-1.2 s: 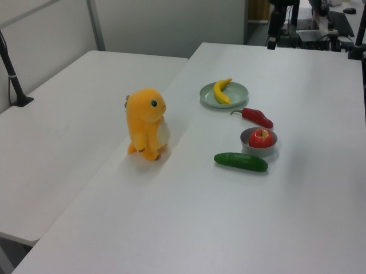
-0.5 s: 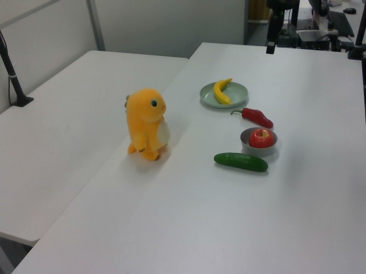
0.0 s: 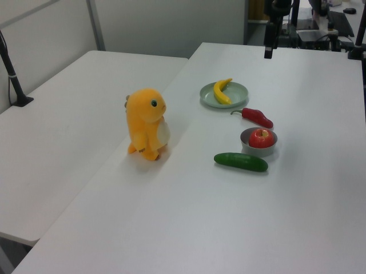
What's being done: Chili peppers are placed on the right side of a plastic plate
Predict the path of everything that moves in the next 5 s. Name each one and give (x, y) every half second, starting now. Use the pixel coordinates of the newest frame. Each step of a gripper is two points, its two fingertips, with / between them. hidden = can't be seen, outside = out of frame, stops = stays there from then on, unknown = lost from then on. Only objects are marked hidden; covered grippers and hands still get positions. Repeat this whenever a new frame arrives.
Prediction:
red chili pepper: (255, 118) (255, 118) (255, 118) (255, 118) (255, 118) (256, 117) (257, 115) (261, 103) (261, 69) (259, 48) (244, 50)
gripper: (273, 50)/(268, 60) (270, 63)/(265, 74) (276, 83)/(270, 94) (267, 100)/(260, 112) (263, 104)/(255, 116) (261, 110)/(256, 118) (260, 112)/(257, 117) (263, 100)/(261, 104) (264, 65)/(261, 68) (265, 43)/(262, 46) (246, 46)/(244, 50)

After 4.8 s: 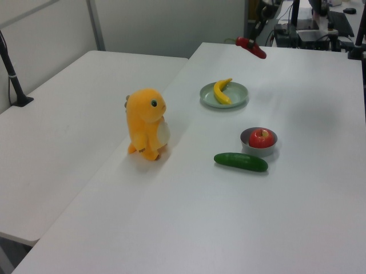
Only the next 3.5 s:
red chili pepper: (249, 47) (236, 57) (231, 68) (228, 75) (227, 78) stops
gripper: (252, 44)/(250, 48) (239, 54)/(236, 58) (235, 67)/(232, 71) (233, 66)/(228, 75) (232, 50)/(224, 60) (252, 21)/(246, 28) (290, 5)/(282, 7) (286, 26)/(276, 31)

